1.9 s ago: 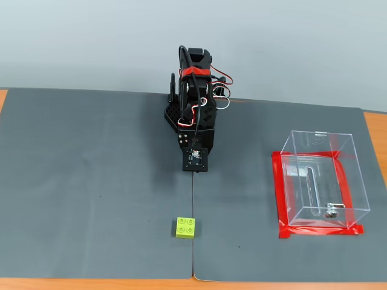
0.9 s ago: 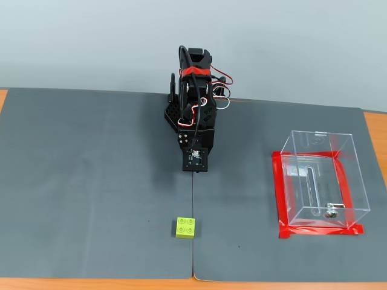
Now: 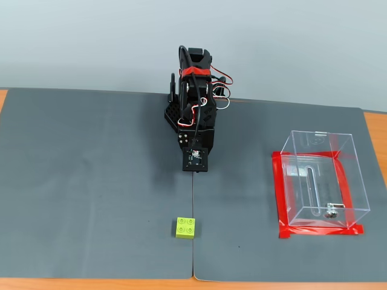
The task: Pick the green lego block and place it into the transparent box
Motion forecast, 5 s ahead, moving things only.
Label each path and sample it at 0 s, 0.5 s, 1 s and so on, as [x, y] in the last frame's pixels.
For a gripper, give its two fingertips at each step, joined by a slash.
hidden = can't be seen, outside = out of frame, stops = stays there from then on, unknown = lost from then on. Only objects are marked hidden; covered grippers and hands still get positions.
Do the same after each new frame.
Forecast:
gripper: [194, 172]/[194, 172] [194, 172]/[194, 172] [195, 169]/[195, 169] [196, 187]/[196, 187] [196, 204]/[186, 203] [200, 214]/[176, 215] [202, 223]/[179, 224] [201, 229]/[179, 230] [198, 228]/[176, 229] [199, 228]/[183, 229] [199, 229]/[188, 230]

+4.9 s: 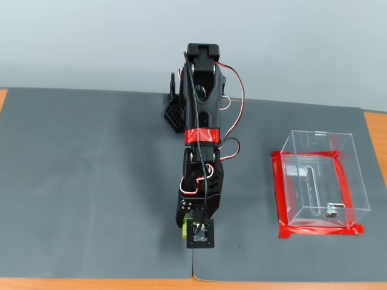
green lego block: [192, 229] [196, 232] [200, 216] [235, 209] [299, 185] [331, 153] [340, 162] [325, 182] [326, 197] stops
gripper: [199, 228]/[188, 229] [204, 232]/[192, 233] [208, 216]/[195, 216] [239, 209]/[227, 212] [301, 183]/[293, 189] [331, 150]/[327, 158] [339, 157]/[336, 165] [337, 163]/[331, 174] [337, 166]/[329, 180] [311, 175]/[311, 175] [225, 170]/[225, 170]

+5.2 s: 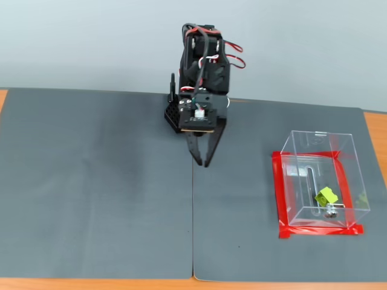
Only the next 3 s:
gripper: [205, 167]/[205, 167] [199, 162]/[199, 162] [197, 167]/[196, 167] [204, 176]/[204, 176] [203, 176]/[203, 176] [199, 172]/[199, 172] [199, 170]/[199, 170]

